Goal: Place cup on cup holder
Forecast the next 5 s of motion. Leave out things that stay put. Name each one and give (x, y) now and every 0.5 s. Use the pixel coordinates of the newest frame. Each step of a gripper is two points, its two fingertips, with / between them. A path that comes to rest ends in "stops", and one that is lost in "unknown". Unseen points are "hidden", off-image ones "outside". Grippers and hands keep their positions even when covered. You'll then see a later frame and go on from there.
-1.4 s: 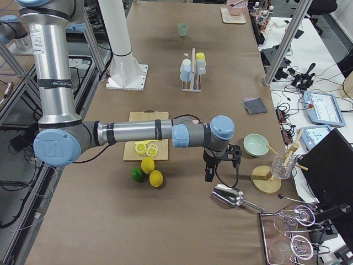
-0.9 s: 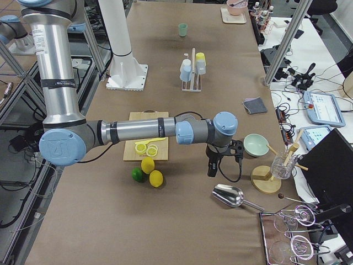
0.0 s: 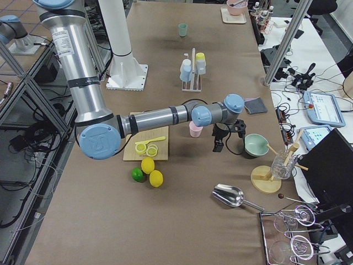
robot's left gripper: outside outside outside outside (218, 4)/(221, 9) (210, 9)/(212, 15) (203, 14)/(204, 21) (198, 14)/(199, 21) (195, 17)/(196, 24) (191, 20)/(191, 26) (187, 22)/(187, 29)
robot's right gripper: (214, 136)/(215, 151) (217, 127)/(217, 140) (215, 119)/(216, 131) (208, 119)/(209, 132) (204, 122)/(206, 135) (202, 124)/(203, 136) (199, 124)/(201, 136) (197, 126)/(198, 138) (196, 127)/(196, 139) (195, 127)/(195, 137) (194, 127)/(194, 136)

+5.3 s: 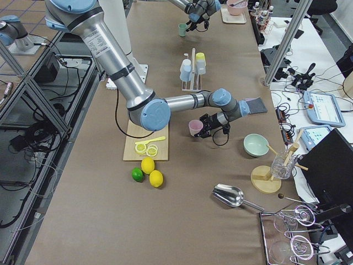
pink cup: (196, 128) (202, 122) (207, 117) (212, 109) (216, 98) (221, 89) (227, 82) (231, 75) (227, 71) (222, 67) (217, 64)
green cup: (183, 30) (182, 30) (182, 30) (187, 27) (194, 22) (202, 20) (213, 21) (222, 19) (225, 14) (223, 11) (217, 13)
robot's left gripper: (186, 23)/(186, 29) (183, 24)/(183, 30) (180, 28)/(180, 32) (181, 28)/(181, 33) (190, 23)/(191, 27) (203, 19)/(205, 23) (212, 22)/(215, 25) (223, 20)/(226, 22) (230, 15)/(230, 15) (230, 6)/(227, 5) (226, 9)/(221, 9)
robot's right gripper: (194, 127)/(195, 136) (201, 121)/(202, 130) (207, 114)/(208, 125) (211, 107)/(212, 118) (216, 92)/(216, 103) (223, 80)/(225, 90) (226, 75)/(232, 82) (227, 71)/(236, 75) (223, 67)/(234, 66) (215, 65)/(226, 63) (210, 62)/(221, 59)

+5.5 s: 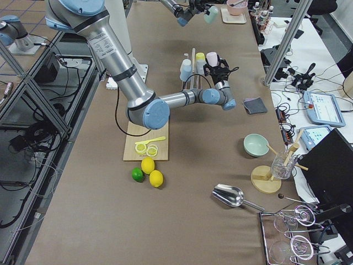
pink cup: (212, 60) (206, 59) (202, 59) (199, 61) (199, 64) (199, 69) (200, 73) stops
green cup: (211, 15) (199, 31) (193, 39) (189, 45) (188, 47) (187, 48) (187, 49) (187, 52) (186, 56) stops
robot's left gripper: (217, 13)/(210, 13) (204, 29)/(197, 30) (197, 38)/(190, 40) (194, 42)/(187, 45) (193, 44)/(186, 46) (192, 45)/(186, 48) (193, 46)/(186, 48) (193, 44)/(183, 47) (198, 37)/(188, 41) (221, 20)/(214, 26) (235, 0)/(233, 10)
robot's right gripper: (206, 58)/(216, 55) (200, 57)/(210, 54) (194, 58)/(204, 55) (193, 59)/(202, 56) (193, 58)/(203, 56) (195, 59)/(204, 56) (195, 61)/(208, 57) (196, 61)/(209, 57) (201, 63)/(214, 61) (215, 65)/(226, 70) (226, 73)/(228, 84)

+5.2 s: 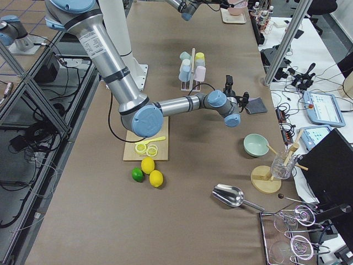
robot's left gripper: outside/(235, 4) outside outside outside outside outside outside/(194, 2) stops
robot's right gripper: (228, 76)/(225, 88) (222, 85)/(214, 97) (206, 94)/(200, 107) (196, 110)/(195, 125) (178, 128)/(181, 143) (175, 136)/(179, 151) (184, 145)/(190, 161) (195, 151)/(197, 168) (202, 153)/(202, 171) (203, 151)/(202, 169) (203, 156)/(202, 175)

